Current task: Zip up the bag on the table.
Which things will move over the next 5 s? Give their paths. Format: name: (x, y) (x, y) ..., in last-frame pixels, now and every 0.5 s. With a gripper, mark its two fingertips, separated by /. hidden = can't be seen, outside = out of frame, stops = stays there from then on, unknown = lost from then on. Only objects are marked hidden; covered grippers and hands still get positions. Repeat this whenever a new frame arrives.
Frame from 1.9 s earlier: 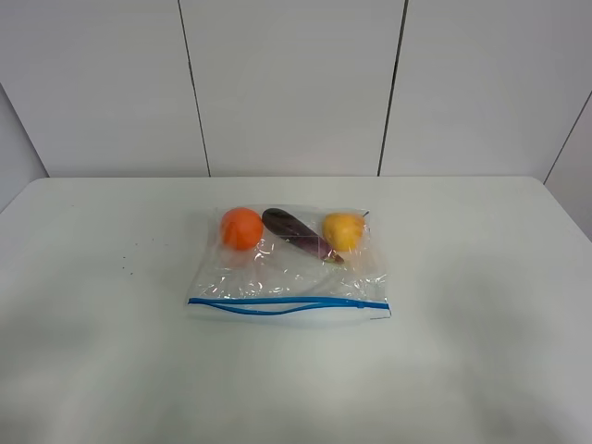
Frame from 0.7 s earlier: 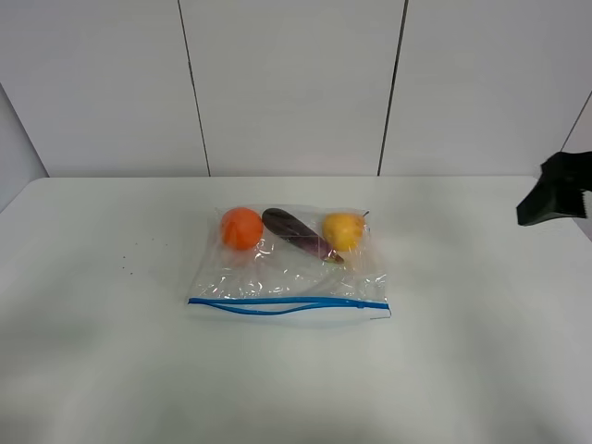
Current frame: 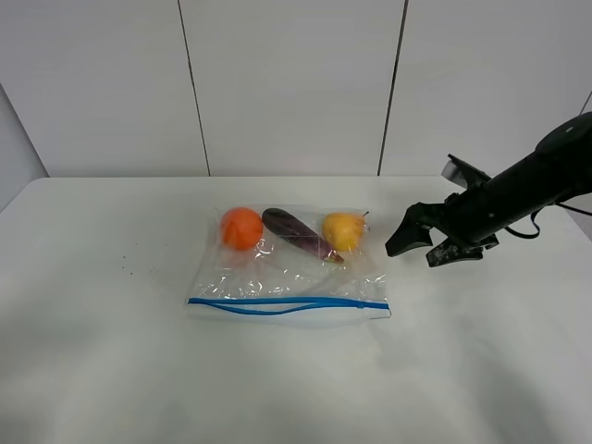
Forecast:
clear zip bag with blue zipper holding produce: (290, 259) (290, 259) (290, 259) (289, 259) (287, 255) (285, 241) (288, 226) (296, 225) (302, 224) (298, 223) (297, 222)
right gripper: (388, 255)/(429, 265) (367, 268)/(397, 281) (356, 280)/(376, 292) (355, 289)/(365, 298) (356, 288)/(359, 294) (343, 264)/(345, 270) (335, 233)/(337, 239) (350, 229)/(351, 235) (361, 226)/(362, 232) (352, 224)/(354, 229) (351, 220)/(353, 225)

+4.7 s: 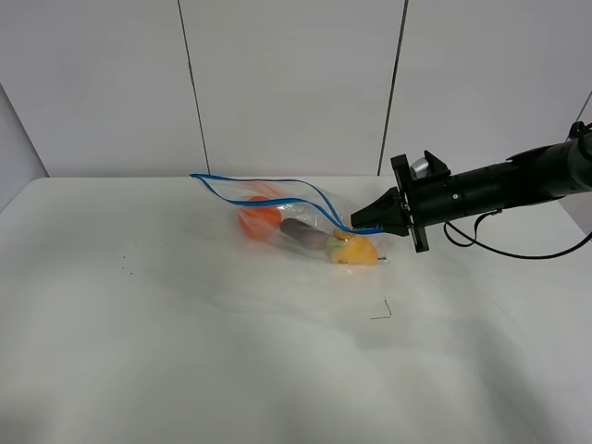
left gripper: outside outside outside (335, 188)/(352, 237) (353, 213)/(361, 245) (347, 217)/(351, 242) (343, 217)/(346, 233) (345, 222)/(346, 227) (348, 224)/(349, 228) (336, 218)/(337, 221) (298, 191)/(299, 195)

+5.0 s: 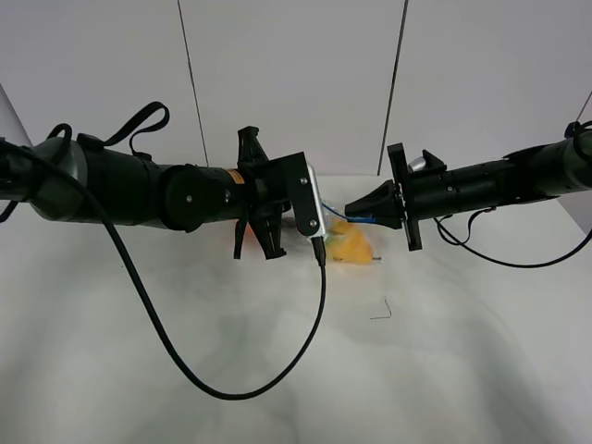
left gripper: (298, 191)/(299, 195) (269, 184)/(270, 188) (241, 176)/(242, 180) (212, 169)/(213, 172) (183, 162)/(188, 174) (138, 173)/(153, 184) (102, 212)/(135, 205) (76, 242)/(117, 239) (26, 263)/(78, 262) (4, 309)/(16, 276) outside

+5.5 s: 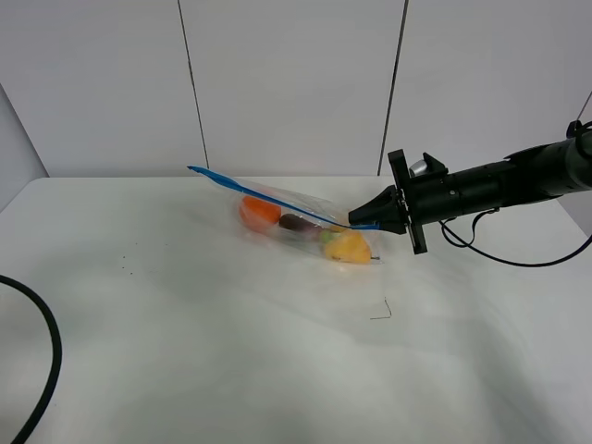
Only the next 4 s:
clear zip bag with blue zipper holding produce: (299, 220) (299, 220) (299, 221) (295, 225) (281, 251) (279, 275) stops
right gripper: (349, 217)/(350, 223) (349, 217)/(350, 223) (349, 218)/(350, 224) (350, 226)/(358, 243) (379, 212)/(416, 236) (428, 195)/(482, 199) (472, 245)/(519, 248) (515, 304)/(553, 309) (558, 362)/(587, 370)

